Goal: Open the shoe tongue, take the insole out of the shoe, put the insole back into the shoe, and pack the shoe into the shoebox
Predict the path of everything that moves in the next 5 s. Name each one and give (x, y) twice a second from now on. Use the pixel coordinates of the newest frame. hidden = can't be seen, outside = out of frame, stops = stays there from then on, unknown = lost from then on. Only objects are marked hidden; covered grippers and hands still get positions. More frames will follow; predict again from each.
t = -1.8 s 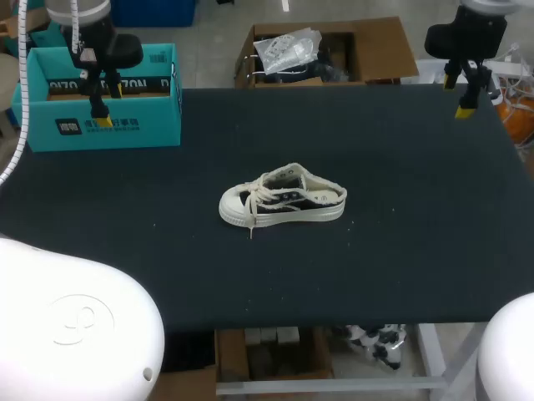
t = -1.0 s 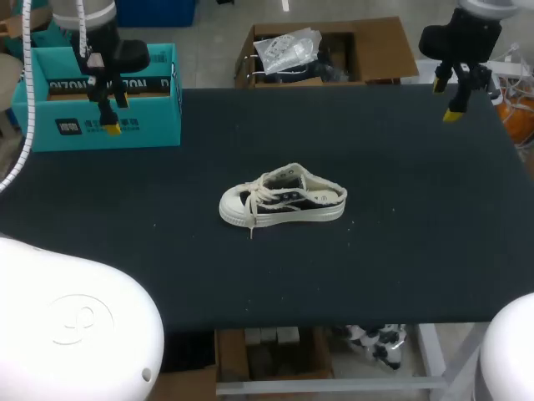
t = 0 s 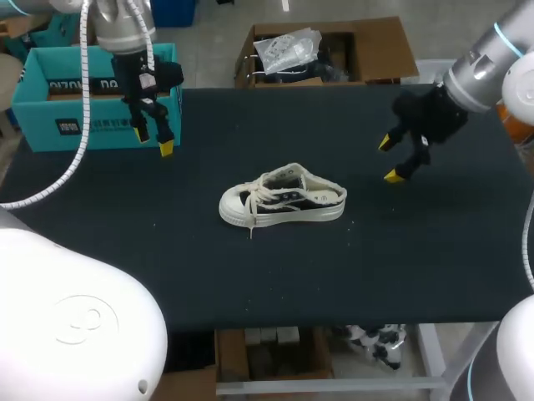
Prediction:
robot's left gripper: (155, 140) (179, 141) (209, 147) (230, 148) (239, 153) (240, 156) (248, 157) (273, 163) (294, 172) (295, 181) (290, 170)
robot's right gripper: (389, 160) (377, 171) (360, 193) (349, 200) (339, 203) (331, 201) stops

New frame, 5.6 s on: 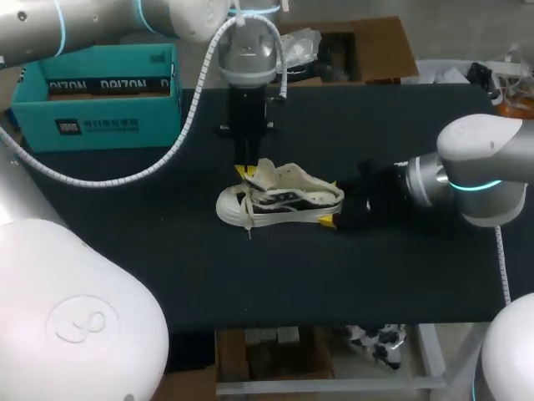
robot's left gripper: (246, 169) (234, 179) (232, 147) (266, 140) (277, 139) (291, 163) (292, 189) (285, 202) (285, 209) (286, 209) (285, 204)

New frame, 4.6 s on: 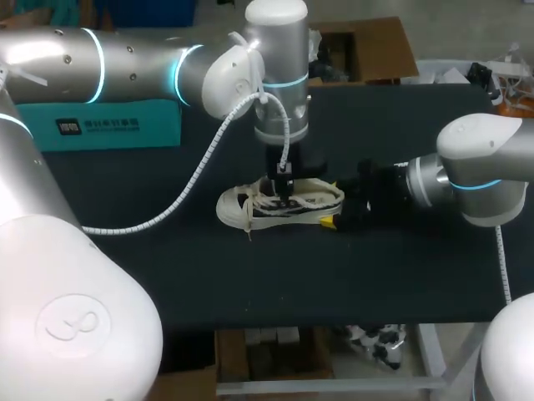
blue and white insole: (282, 206) (282, 204) (283, 202) (285, 200) (288, 199) (291, 197) stops
robot's left gripper: (286, 208) (285, 201) (288, 196) (289, 193) (293, 182) (297, 181) (309, 187) (323, 190) (332, 191) (330, 195) (333, 189)

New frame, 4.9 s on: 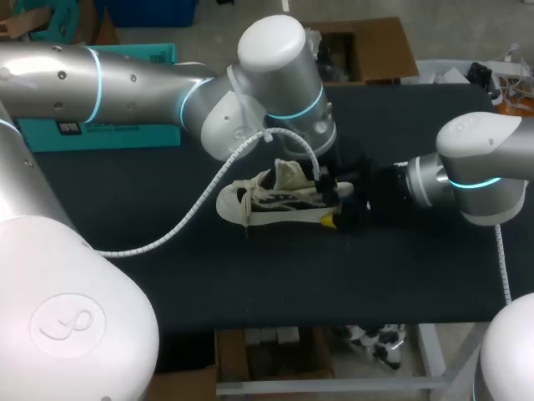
blue and white insole: (294, 197) (294, 195) (296, 190) (304, 180) (311, 154) (304, 119) (290, 106) (258, 104) (221, 112) (184, 121) (166, 131)
robot's left gripper: (334, 190) (329, 181) (326, 176) (329, 163) (328, 130) (306, 88) (291, 74) (249, 73) (204, 82) (161, 94) (139, 109)
robot's right gripper: (328, 204) (328, 204) (328, 204) (329, 203) (345, 195) (358, 182) (361, 172) (361, 151) (341, 145) (314, 152) (301, 166)

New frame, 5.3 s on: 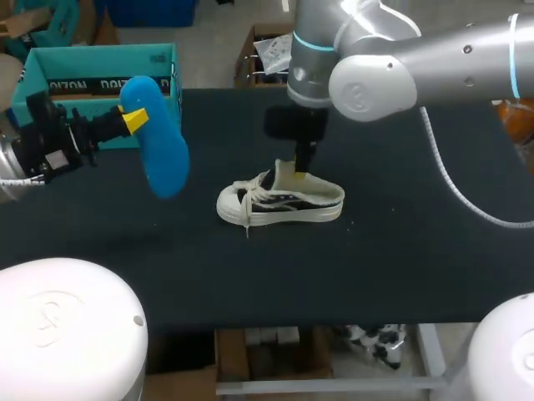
black and white canvas shoe: (280, 198) (279, 197) (282, 190) (283, 196) (285, 205) (289, 208) stops
blue and white insole: (158, 138) (160, 140) (187, 114) (191, 94) (189, 81) (192, 90) (197, 99) (208, 114) (225, 143) (238, 159) (251, 165)
robot's left gripper: (135, 112) (141, 116) (171, 92) (172, 62) (169, 55) (169, 62) (177, 65) (190, 82) (207, 107) (222, 119) (236, 125)
robot's right gripper: (301, 166) (299, 167) (301, 163) (297, 169) (301, 188) (314, 192) (329, 189) (339, 185) (375, 195) (383, 201) (383, 201)

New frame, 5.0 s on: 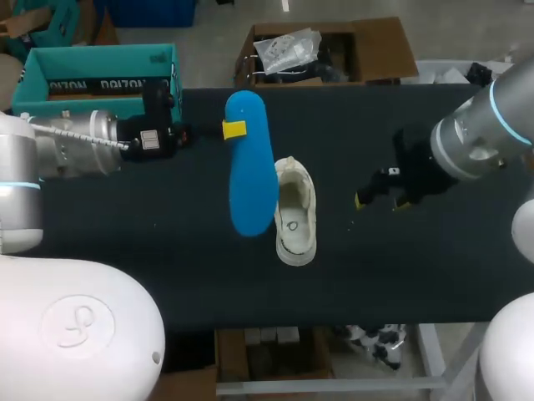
blue and white insole: (251, 165) (252, 165) (252, 165) (252, 165) (252, 165) (256, 164) (265, 167) (288, 181) (298, 190) (307, 198) (315, 204)
robot's left gripper: (236, 125) (237, 125) (237, 125) (237, 125) (237, 125) (237, 125) (253, 135) (275, 159) (282, 170) (282, 174) (245, 164)
robot's right gripper: (383, 201) (367, 199) (365, 186) (357, 185) (343, 191) (344, 196) (329, 209) (321, 214) (320, 216) (321, 219) (332, 230)

